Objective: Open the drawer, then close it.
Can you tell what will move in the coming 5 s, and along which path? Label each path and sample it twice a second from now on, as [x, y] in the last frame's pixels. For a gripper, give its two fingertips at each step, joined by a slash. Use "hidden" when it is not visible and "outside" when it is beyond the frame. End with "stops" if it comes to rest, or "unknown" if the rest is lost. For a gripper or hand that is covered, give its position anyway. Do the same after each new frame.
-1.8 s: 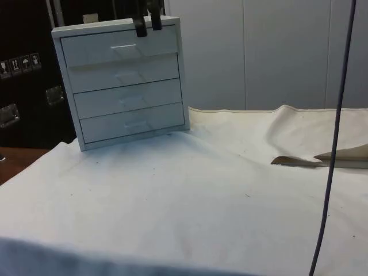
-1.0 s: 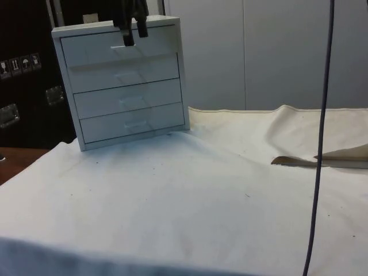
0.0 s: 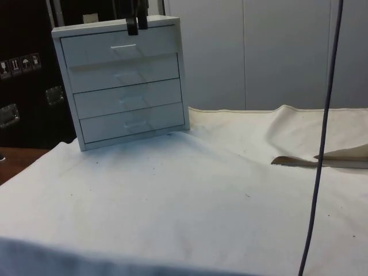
black two-finger gripper: [133, 34]/[143, 28] [140, 33]/[146, 28] [142, 34]/[144, 29] [142, 38]/[140, 32] [141, 42]/[136, 34] [138, 46]/[131, 36] [134, 51]/[126, 39] [131, 59]/[122, 44] [128, 60]/[122, 49] [126, 58]/[123, 54] [126, 58]/[125, 55]

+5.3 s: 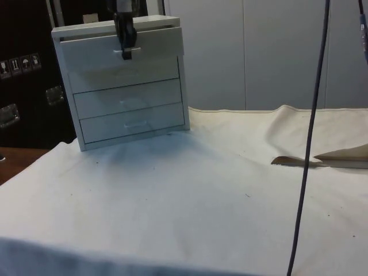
white drawer with handle: [122, 49] [124, 50] [127, 51] [128, 53] [129, 57] [129, 63] stops
black two-finger gripper: [127, 59]/[126, 56] [130, 63]/[129, 59] [134, 66]/[132, 62] [136, 68]/[134, 64] [137, 70]/[133, 63] [138, 76]/[130, 61] [136, 87]/[126, 67] [141, 101]/[130, 79] [151, 105]/[143, 89] [150, 98]/[147, 93] [148, 89]/[147, 86]

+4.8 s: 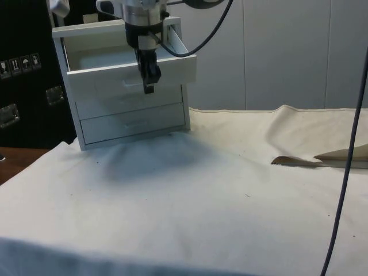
white drawer with handle: [129, 63] [129, 63] [129, 62] [128, 57] [126, 53] [125, 51] [124, 49] [122, 47] stops
black two-finger gripper: [149, 93]/[148, 89] [148, 84]/[147, 81] [147, 79]/[146, 76] [142, 67]/[141, 64] [139, 59]/[138, 56] [136, 54]/[135, 51] [134, 48]/[133, 46] [132, 45]/[131, 43] [130, 44]/[129, 42] [127, 41]/[126, 39] [129, 36]/[125, 34]

